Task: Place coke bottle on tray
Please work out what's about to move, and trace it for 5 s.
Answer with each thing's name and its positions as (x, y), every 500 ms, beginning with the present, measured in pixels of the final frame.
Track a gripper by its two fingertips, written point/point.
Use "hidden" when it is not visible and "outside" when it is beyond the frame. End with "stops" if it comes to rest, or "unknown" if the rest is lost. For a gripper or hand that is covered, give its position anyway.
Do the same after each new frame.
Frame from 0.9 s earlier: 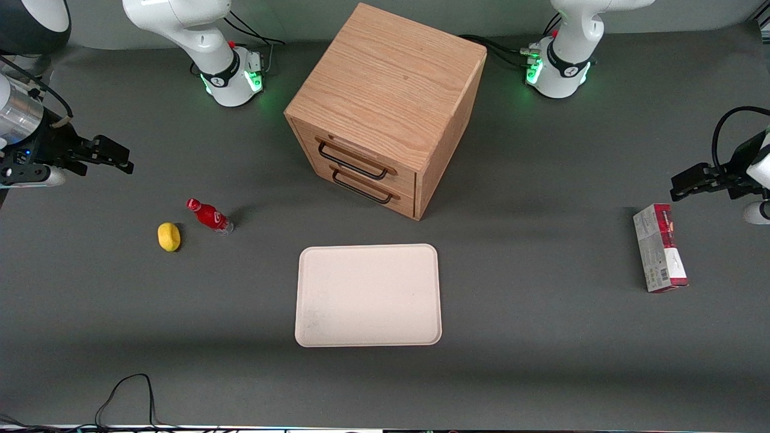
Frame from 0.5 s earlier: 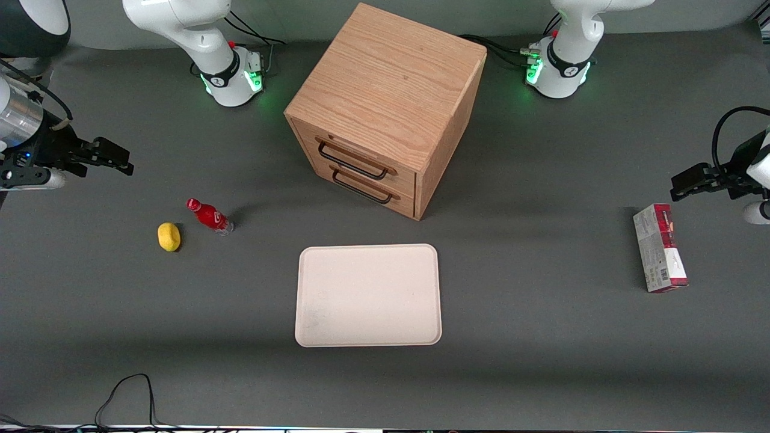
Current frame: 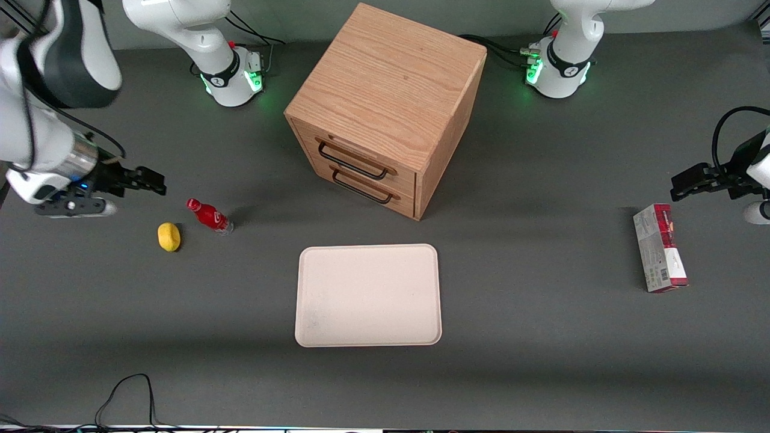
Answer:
red coke bottle: (211, 216) (211, 216) (211, 216) (210, 219) (200, 228) (176, 237) (234, 271) (293, 305) (320, 326) (318, 327) (309, 322)
gripper: (125, 192)/(163, 191) (169, 206)/(202, 204) (177, 207)/(209, 205) (192, 209)/(204, 208) (182, 217)/(194, 216) (145, 225)/(160, 224) (193, 271)/(209, 269) (283, 304)/(297, 300) (306, 318)/(319, 313) (303, 320)/(316, 314) (294, 316)/(315, 308)

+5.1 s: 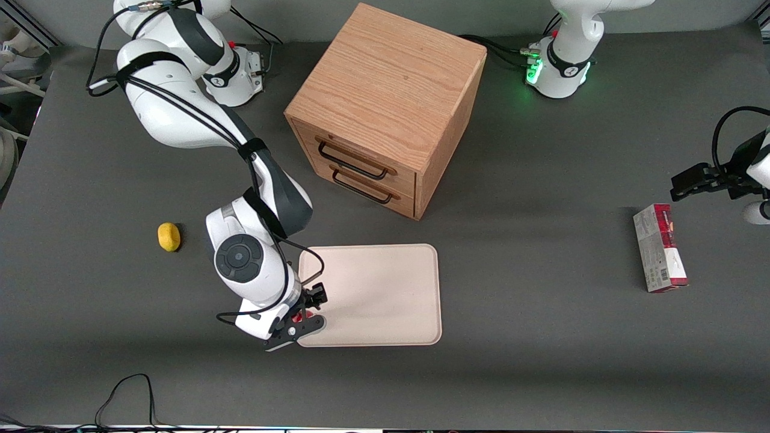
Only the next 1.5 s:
gripper: (291, 316)/(316, 306) (272, 313)/(310, 299) (167, 253)/(209, 248) (109, 187)/(150, 186)

